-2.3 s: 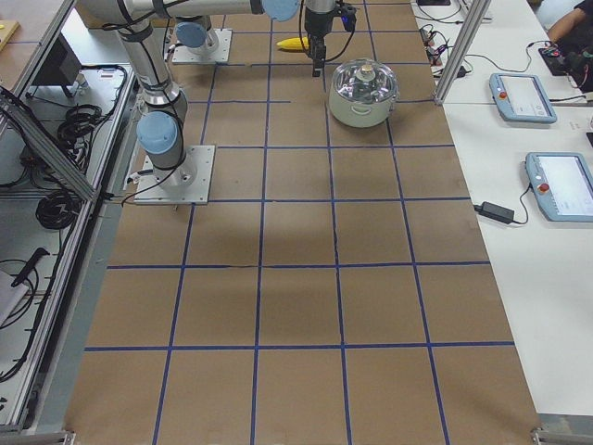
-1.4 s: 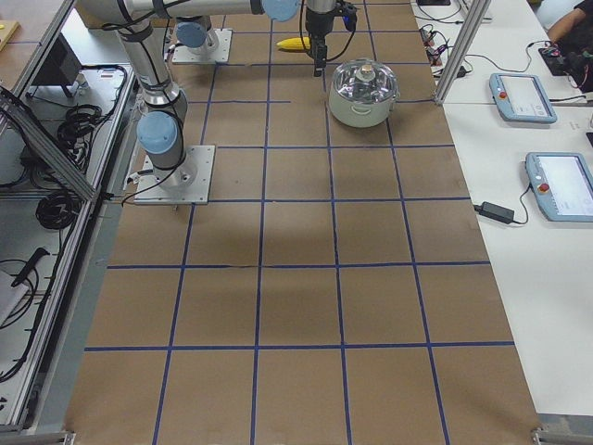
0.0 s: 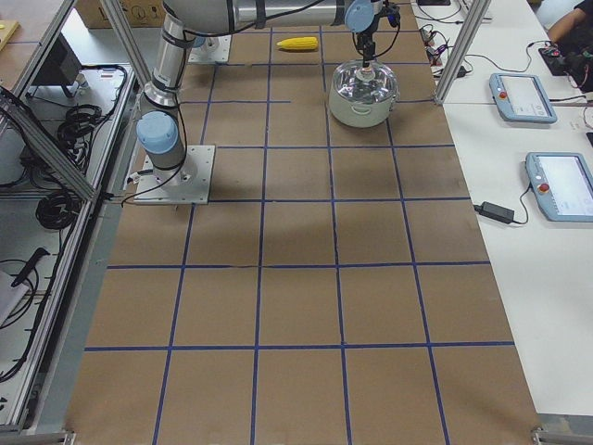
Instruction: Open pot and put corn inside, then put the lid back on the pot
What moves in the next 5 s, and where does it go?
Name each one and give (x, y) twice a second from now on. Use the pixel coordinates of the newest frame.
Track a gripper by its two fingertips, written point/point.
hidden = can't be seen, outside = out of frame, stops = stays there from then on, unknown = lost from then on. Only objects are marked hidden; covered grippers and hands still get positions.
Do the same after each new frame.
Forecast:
glass pot lid: (364, 80) (364, 80) (364, 80) (364, 80) (364, 80) (366, 77) (372, 61) (377, 63) (382, 73) (386, 82) (387, 84)
robot's left gripper: outside outside outside outside outside outside outside outside (304, 13)/(303, 23) (304, 31)/(303, 42) (305, 39)/(304, 46)
robot's right gripper: (360, 50)/(365, 66) (364, 55)/(370, 70) (364, 61)/(370, 75) (365, 64)/(371, 77) (366, 68)/(370, 76) (367, 65)/(371, 73) (372, 44)/(377, 52) (385, 48)/(391, 56) (385, 59)/(390, 67) (388, 66)/(392, 76) (389, 69)/(393, 79)

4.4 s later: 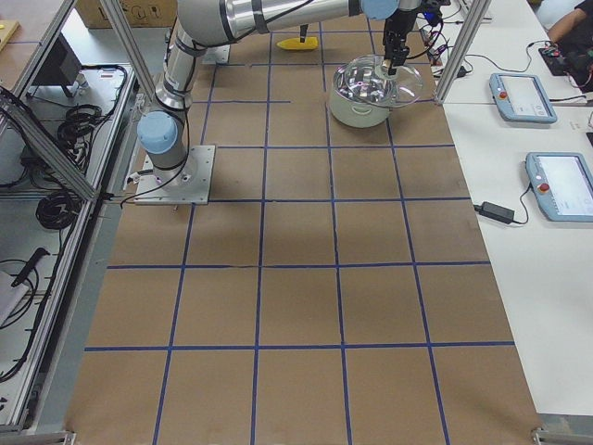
glass pot lid: (385, 82) (387, 84) (387, 85) (387, 85) (387, 84) (387, 83) (386, 82) (386, 82) (382, 81) (375, 81) (369, 80)
yellow corn cob: (297, 44) (302, 40) (312, 37) (335, 32) (349, 41) (355, 61) (360, 79) (366, 90) (369, 95) stops
robot's left gripper: (304, 30)/(303, 40) (305, 38)/(304, 46) (315, 33)/(316, 37) (340, 25)/(341, 28) (365, 42)/(366, 45) (374, 63)/(374, 66) (371, 63)/(373, 74) (369, 35)/(372, 47) outside/(353, 7) outside outside
robot's right gripper: (387, 65)/(392, 75) (389, 69)/(393, 79) (389, 68)/(393, 78) (389, 68)/(393, 77) (388, 67)/(393, 77) (389, 66)/(393, 76) (389, 66)/(393, 76) (388, 66)/(393, 76) (384, 58)/(388, 67) (371, 54)/(375, 63) (368, 65)/(371, 73)

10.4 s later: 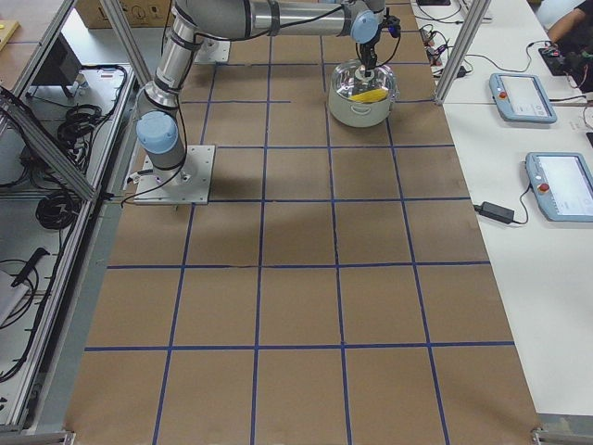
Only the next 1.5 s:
robot's right gripper: (365, 68)/(368, 76) (368, 63)/(372, 76) (379, 58)/(384, 73) (353, 52)/(357, 71)

